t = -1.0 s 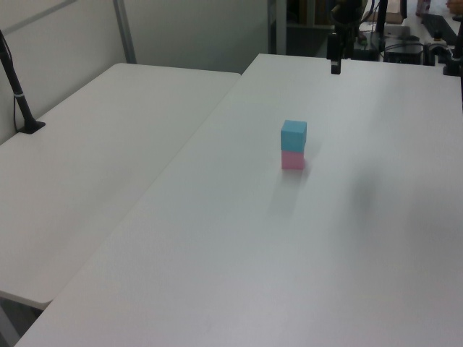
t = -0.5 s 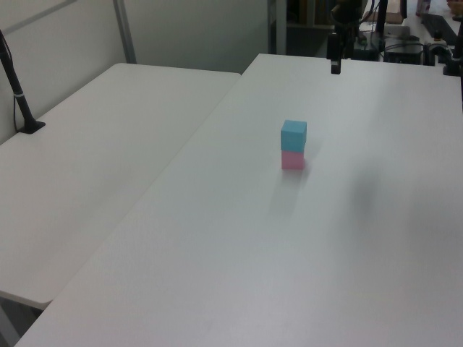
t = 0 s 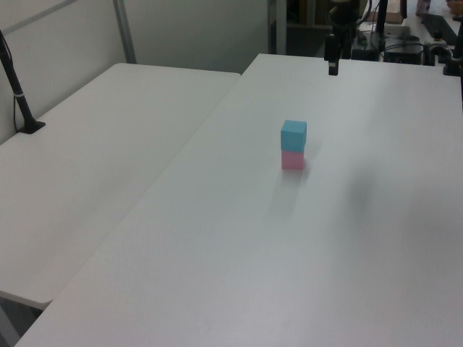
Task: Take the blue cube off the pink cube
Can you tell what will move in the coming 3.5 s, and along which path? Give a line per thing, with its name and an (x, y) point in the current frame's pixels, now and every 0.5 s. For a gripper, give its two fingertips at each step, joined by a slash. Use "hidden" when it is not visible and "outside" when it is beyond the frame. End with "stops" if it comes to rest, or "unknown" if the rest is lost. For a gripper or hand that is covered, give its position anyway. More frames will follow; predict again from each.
blue cube: (294, 136) (294, 136) (294, 136) (293, 136) (293, 143) (287, 177) (282, 202) (281, 203)
gripper: (346, 60)/(334, 75) (314, 91)/(302, 107) (296, 121)/(287, 139) (294, 130)/(290, 142) (294, 124)/(291, 134) (284, 173)/(281, 186) (282, 197)/(277, 210) (285, 173)/(276, 195)

